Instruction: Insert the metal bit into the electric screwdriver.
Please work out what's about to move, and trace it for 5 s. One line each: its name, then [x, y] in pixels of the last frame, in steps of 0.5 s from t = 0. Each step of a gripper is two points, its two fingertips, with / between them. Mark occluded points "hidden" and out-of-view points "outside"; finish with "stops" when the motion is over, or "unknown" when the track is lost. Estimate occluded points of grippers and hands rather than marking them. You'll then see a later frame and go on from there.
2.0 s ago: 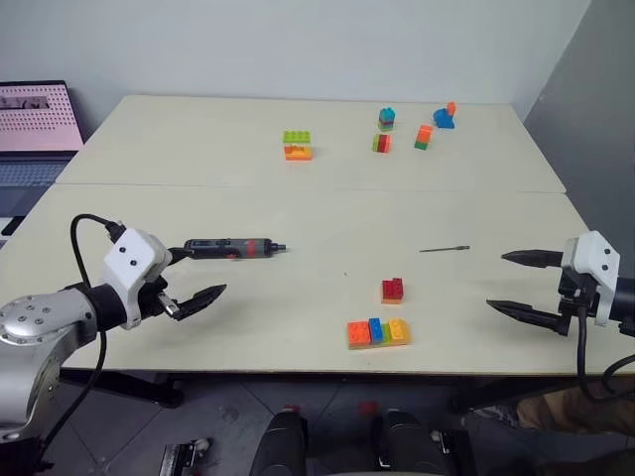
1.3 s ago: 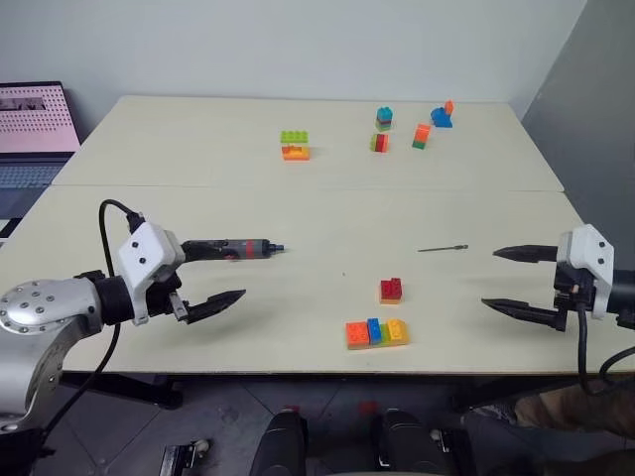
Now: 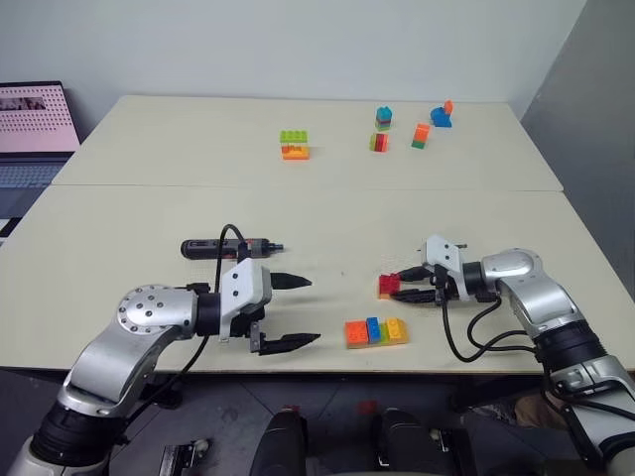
red and orange block stack: [388, 286] [476, 262] [528, 251] [528, 249] hidden [535, 253] [535, 253] [536, 254] [534, 253] [533, 252] [527, 250]
long multicolored block assembly: [376, 333] [372, 330] [368, 329] [370, 330] [371, 331] [374, 332] [375, 320] [401, 276] [439, 251] [478, 226] [489, 215]
thin metal bit: [443, 249] [437, 245] [430, 243] [433, 244] [437, 245] [439, 246] [439, 246] [440, 246] [438, 245] [436, 245] [433, 243]
left gripper: [313, 284]/[321, 335] [355, 261]/[365, 314] [381, 249]/[392, 303] [356, 262]/[366, 313] [304, 291]/[308, 343] [306, 309]/[309, 365] [314, 301]/[319, 356] [333, 275]/[343, 329] [346, 261]/[359, 312] [358, 247]/[375, 294] [325, 226]/[345, 270]
right gripper: [393, 276]/[390, 296] [480, 258]/[472, 270] [537, 249]/[521, 257] [561, 252]/[529, 257] [443, 249]/[433, 297] [378, 307]/[382, 354] [379, 306]/[380, 337] [409, 269]/[405, 289] [447, 240]/[437, 259] [486, 212]/[469, 229] [523, 197]/[486, 216]

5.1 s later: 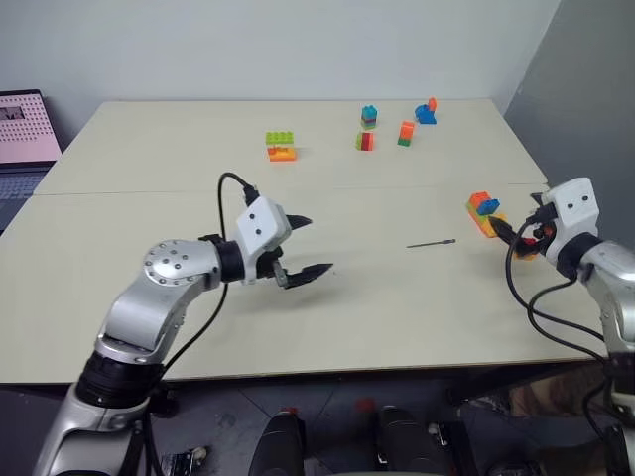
red and orange block stack: [526, 249] hidden [533, 251] [532, 251] [532, 251] hidden hidden hidden [516, 246] [513, 244] [510, 242]
long multicolored block assembly: [488, 215] [494, 216] [492, 215] [492, 215] [491, 215] [491, 216] [492, 216] [489, 216] [480, 214] [477, 211] [473, 210]
black electric screwdriver: [218, 253] [226, 250] [222, 251] [222, 251] [222, 252] [261, 250] [310, 247] [334, 246] [328, 248] [324, 249] [322, 249]
left gripper: [313, 221]/[333, 264] [248, 211]/[260, 255] [249, 236]/[254, 259] [250, 240]/[254, 259] [251, 243]/[253, 259] [282, 233]/[289, 249] [321, 219]/[334, 235] [338, 214]/[355, 229] [331, 216]/[346, 231] [327, 217]/[344, 232] [325, 217]/[342, 232]
right gripper: [531, 195]/[488, 216] [429, 246]/[419, 298] [413, 263]/[401, 315] [412, 265]/[400, 318] [413, 267]/[400, 319] [418, 253]/[406, 307] [421, 239]/[410, 294] [430, 227]/[420, 279] [432, 224]/[426, 262] [425, 236]/[421, 260] [420, 246]/[418, 255]

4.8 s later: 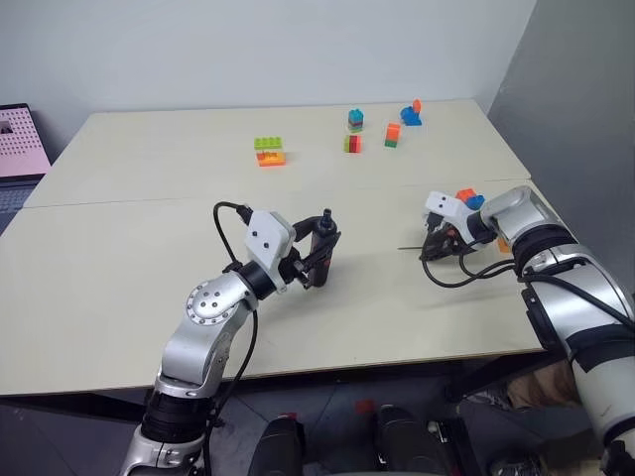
black electric screwdriver: [321, 250] [323, 248] [320, 243] [318, 225] [332, 227] [349, 246] [352, 254] [340, 253] stops
thin metal bit: [422, 248] [419, 250] [407, 210] [397, 154] [391, 135] [388, 138] [377, 153] [358, 163] [344, 170] [334, 179] [330, 183]
left gripper: [324, 218]/[341, 233] [326, 216]/[343, 231] [323, 210]/[339, 223] [318, 192]/[335, 202] [334, 194]/[351, 206] [355, 213]/[370, 230] [358, 221]/[372, 241] [342, 220]/[356, 242] [334, 220]/[349, 242] stops
right gripper: [422, 246]/[420, 257] [418, 247]/[416, 252] [406, 206]/[404, 210] [396, 151]/[395, 156] [391, 134]/[388, 139] [389, 137]/[386, 143] [378, 151]/[375, 158] [358, 160]/[355, 167] [345, 167]/[342, 173] [335, 174]/[332, 181] [330, 178]/[327, 184]

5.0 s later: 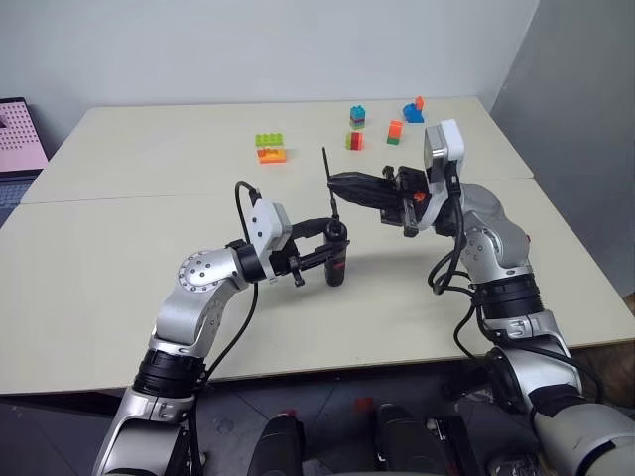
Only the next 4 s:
black electric screwdriver: [335, 252] [335, 252] [335, 252] [335, 252] [337, 252] [333, 242] [293, 227] [298, 237] [298, 238]
thin metal bit: [330, 183] [330, 188] [333, 192] [335, 197] [341, 197] [338, 184] [344, 200] [361, 236] [363, 245]
left gripper: [334, 220]/[349, 242] [335, 221]/[350, 242] [335, 221]/[350, 243] [335, 222]/[349, 244] [338, 222]/[352, 244] [334, 213]/[348, 234] [311, 212]/[318, 228] [321, 230]/[322, 247] [313, 217]/[318, 244]
right gripper: [330, 178]/[327, 184] [330, 182]/[328, 189] [333, 186]/[331, 193] [335, 199]/[332, 205] [339, 205]/[340, 219] [380, 177]/[380, 213] [429, 184]/[421, 229] [437, 222]/[433, 270] [435, 230]/[432, 278]

